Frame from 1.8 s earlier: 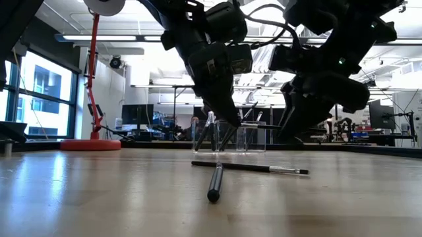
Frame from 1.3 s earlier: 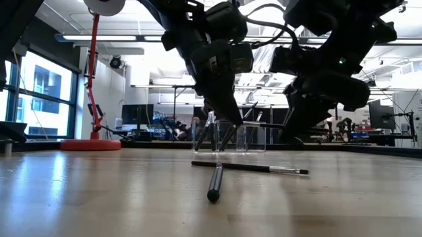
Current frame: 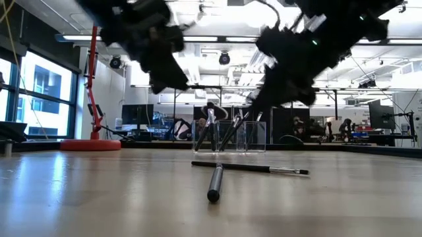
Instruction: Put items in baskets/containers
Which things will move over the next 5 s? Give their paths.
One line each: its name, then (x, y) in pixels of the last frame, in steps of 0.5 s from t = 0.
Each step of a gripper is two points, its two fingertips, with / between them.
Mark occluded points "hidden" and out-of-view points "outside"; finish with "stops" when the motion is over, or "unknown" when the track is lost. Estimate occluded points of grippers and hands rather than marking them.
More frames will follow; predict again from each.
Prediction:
slim black makeup brush: (258, 107) (270, 83) (255, 89) (237, 103) (241, 100) (242, 125) (244, 129) stops
robot's left gripper: (188, 90)/(188, 84) (169, 84)/(170, 76) (177, 79)/(179, 74) (177, 80)/(179, 75) (177, 80)/(179, 76) (177, 80)/(179, 75) (177, 80)/(179, 75) (177, 77)/(178, 71) (178, 78)/(177, 74) (203, 115)/(200, 114) (211, 152)/(206, 154)
robot's right gripper: (251, 112)/(252, 113) (258, 80)/(258, 81) (246, 87)/(246, 87) (228, 99)/(228, 100) (230, 93)/(230, 93) (228, 95)/(229, 98) (230, 72)/(231, 75) (247, 68)/(247, 68) (288, 90)/(288, 90) (339, 93)/(339, 93) (365, 121)/(365, 121)

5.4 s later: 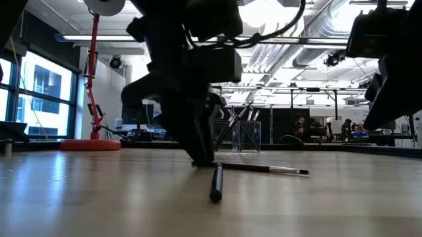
flat-tipped black makeup brush: (250, 168) (249, 166) (252, 164) (257, 164) (261, 163) (262, 159) (259, 154) (250, 148) (243, 142) (237, 143) (227, 148)
robot's left gripper: (207, 166)/(201, 168) (202, 184)/(201, 184) (212, 182)/(212, 182) (214, 182)/(214, 182) (222, 168)/(224, 170) (237, 147)/(239, 149) (236, 147)/(238, 149) (236, 148)/(237, 149) (237, 148)/(237, 149) (234, 150)/(234, 150) (233, 150)/(234, 150)
robot's right gripper: (368, 126)/(368, 126) (333, 113)/(333, 114) (313, 160)/(305, 159) (313, 179)/(309, 177) (307, 165)/(307, 165) (303, 151)/(303, 151) (301, 147)/(301, 147) (286, 134)/(286, 134) (284, 131)/(284, 131) (280, 127)/(280, 127) (284, 123)/(283, 123)

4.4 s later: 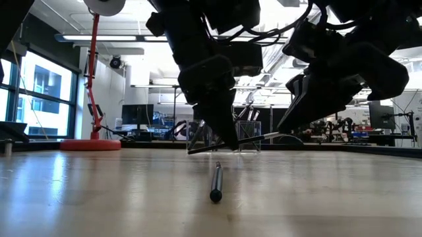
flat-tipped black makeup brush: (239, 142) (229, 147) (221, 145) (220, 110) (219, 76) (208, 78) (204, 92) (205, 114) (205, 124) (205, 126) (204, 128)
robot's left gripper: (234, 150)/(234, 150) (233, 150)/(233, 150) (218, 151)/(218, 151) (229, 79)/(229, 78) (222, 78)/(222, 77) (221, 80)/(221, 79) (202, 91)/(203, 91) (202, 108)/(204, 107) (202, 109)/(204, 106) (212, 65)/(214, 61) (204, 75)/(209, 70)
robot's right gripper: (281, 128)/(281, 128) (281, 127)/(281, 127) (312, 100)/(310, 103) (327, 128)/(327, 128) (321, 134)/(321, 134) stops

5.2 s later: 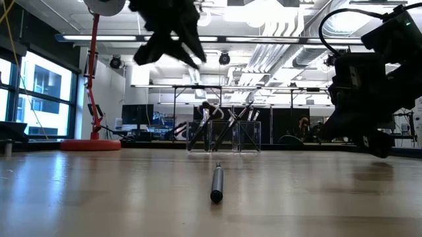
thick black makeup brush: (217, 182) (217, 182) (217, 182) (217, 182) (217, 182) (217, 182) (217, 182) (200, 181) (126, 172) (101, 168) (99, 167)
robot's left gripper: (200, 69)/(206, 63) (176, 79)/(184, 71) (156, 58)/(167, 47) (203, 77)/(220, 68) (225, 115)/(244, 107) (232, 116)/(249, 108) (225, 118)/(255, 106) (203, 157)/(246, 146) (196, 206)/(225, 203) (193, 110)/(202, 110) (131, 128)/(153, 133)
robot's right gripper: (319, 135)/(319, 136) (327, 141)/(327, 141) (326, 141)/(326, 141) (334, 145)/(334, 146) (336, 146)/(336, 147) (337, 147)/(337, 147) (338, 147)/(338, 147) (338, 148)/(338, 148) (338, 148)/(338, 148) (336, 147)/(336, 148) (333, 146)/(333, 146)

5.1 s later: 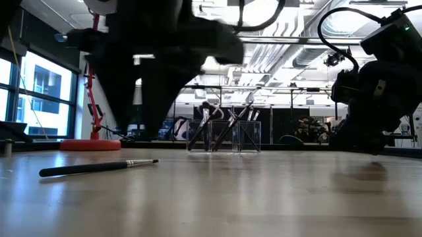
thick black makeup brush: (99, 167) (98, 167) (98, 167) (104, 168) (112, 169) (146, 168) (181, 166) (199, 165) (210, 164) stops
robot's left gripper: (125, 130)/(150, 137) (113, 126)/(135, 136) (84, 141)/(103, 150) (94, 160)/(114, 167) (114, 182)/(117, 183) (136, 175)/(137, 176) (183, 161)/(183, 161) (213, 158)/(213, 158) (217, 157)/(217, 157) (208, 103)/(208, 103) (178, 123)/(178, 123)
robot's right gripper: (331, 146)/(331, 146) (320, 137)/(320, 137) (312, 129)/(312, 129) (308, 124)/(308, 124) (308, 122)/(308, 122) (310, 121)/(310, 122) (311, 109)/(310, 114) (314, 142)/(307, 145) (277, 156)/(269, 153) (264, 142)/(257, 141) (246, 142)/(239, 142)

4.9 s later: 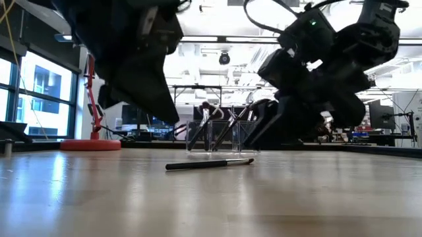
thick black makeup brush: (210, 164) (210, 164) (208, 162) (206, 156) (204, 150) (202, 139) (200, 134) (197, 124) (198, 124) (198, 124) (200, 120)
robot's left gripper: (177, 120)/(177, 120) (184, 119)/(184, 119) (199, 106)/(199, 106) (199, 106)/(199, 106) (187, 121)/(187, 121) (201, 106)/(205, 103) (183, 130)/(187, 126) (181, 132)/(183, 128) (179, 130)/(180, 130) (180, 131)/(181, 130) (189, 127)/(189, 127)
robot's right gripper: (253, 142)/(245, 142) (251, 161)/(243, 158) (260, 172)/(259, 171) (254, 165)/(254, 165) (251, 151)/(250, 151) (244, 137)/(244, 137) (242, 131)/(242, 131) (239, 122)/(239, 122) (239, 122)/(239, 122) (240, 119)/(238, 119) (255, 95)/(253, 99)

